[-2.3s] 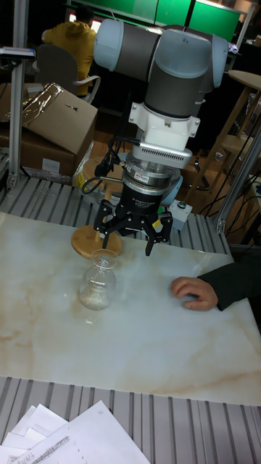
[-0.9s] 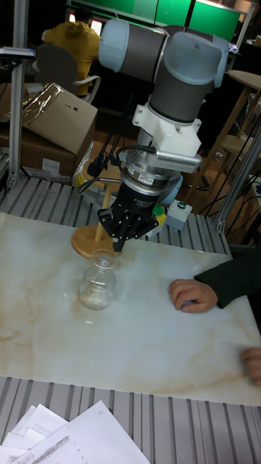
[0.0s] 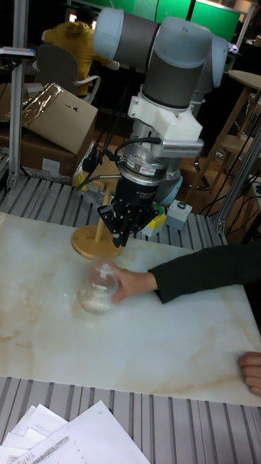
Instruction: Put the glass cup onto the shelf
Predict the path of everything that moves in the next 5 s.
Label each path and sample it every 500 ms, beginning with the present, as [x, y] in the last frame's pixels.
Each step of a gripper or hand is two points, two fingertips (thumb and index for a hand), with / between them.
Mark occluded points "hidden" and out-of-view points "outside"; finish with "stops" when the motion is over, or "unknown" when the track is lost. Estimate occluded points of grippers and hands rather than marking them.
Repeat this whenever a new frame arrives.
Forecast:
clear stemmed glass: [100, 287] [136, 323] [147, 323] [159, 324] [154, 307] [157, 308] [165, 308] [164, 304] [165, 303] [165, 300] [163, 294]
black two-finger gripper: [117, 246]/[123, 246] [131, 254]/[143, 252] [155, 263]/[163, 262] [179, 272]/[183, 273] [178, 278]/[184, 278] [174, 284]/[190, 277] [166, 286]/[198, 273] [162, 288]/[194, 274] [160, 289]/[191, 275] [159, 288]/[189, 274] [158, 281]/[186, 269]
human hand on the left: [113, 301]/[91, 283] [156, 335]/[115, 319] [167, 336]/[126, 322] [179, 338]/[136, 324] [173, 318]/[135, 316] [176, 317]/[138, 313] [185, 315]/[145, 313] [185, 311]/[144, 309] [183, 315]/[142, 305] [181, 309]/[141, 299] [176, 289]/[139, 291]

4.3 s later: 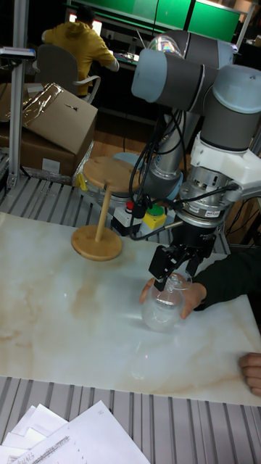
clear stemmed glass: [166, 303] [164, 296] [162, 290] [160, 283] [129, 263] [98, 243] [99, 241] [108, 243] [116, 245] [123, 250] [130, 257]
wooden glass rack: [104, 209] [104, 209] [104, 209] [104, 209] [109, 214] [113, 219] [131, 245] [152, 275] [174, 306] [175, 303] [176, 300]
black two-finger gripper: [159, 290]/[190, 276] [158, 284]/[187, 271] [157, 277]/[185, 267] [156, 271]/[182, 262] [126, 248]/[151, 239] [97, 226]/[120, 216] [100, 223]/[122, 212] [112, 224]/[132, 214] [123, 226]/[142, 215] [128, 233]/[146, 221] [133, 242]/[153, 229]
human hand on the left: [183, 318]/[141, 302] [178, 297]/[140, 295] [173, 277]/[139, 287] [168, 256]/[137, 279] [141, 248]/[122, 259] [114, 240]/[107, 238] [125, 264]/[118, 264] [145, 297]/[134, 301] [165, 330]/[151, 338] [166, 328]/[152, 335] [166, 325]/[154, 331]

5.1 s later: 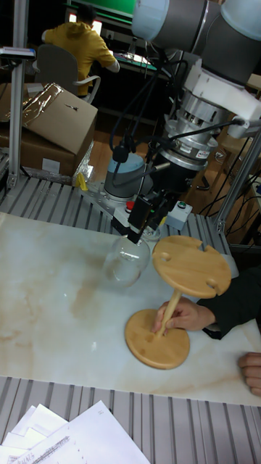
clear stemmed glass: [130, 257] [135, 261] [140, 265] [143, 268] [145, 269] [150, 270] [154, 272] [155, 274] [153, 276] [151, 277] [150, 277]
black two-finger gripper: [133, 242]/[153, 229] [138, 246]/[157, 233] [143, 251]/[162, 237] [147, 254]/[165, 240] [149, 255]/[167, 241] [152, 259]/[171, 243] [155, 262]/[174, 245] [155, 265]/[173, 246] [155, 266]/[174, 245] [161, 267]/[181, 244] [164, 263]/[184, 242]

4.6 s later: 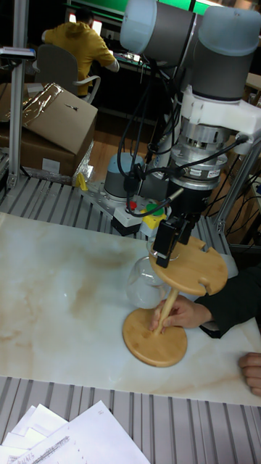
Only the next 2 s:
black two-finger gripper: [162, 267]/[182, 243] [165, 262]/[184, 242] [167, 258]/[186, 240] [167, 232]/[180, 222] [165, 199]/[170, 197]

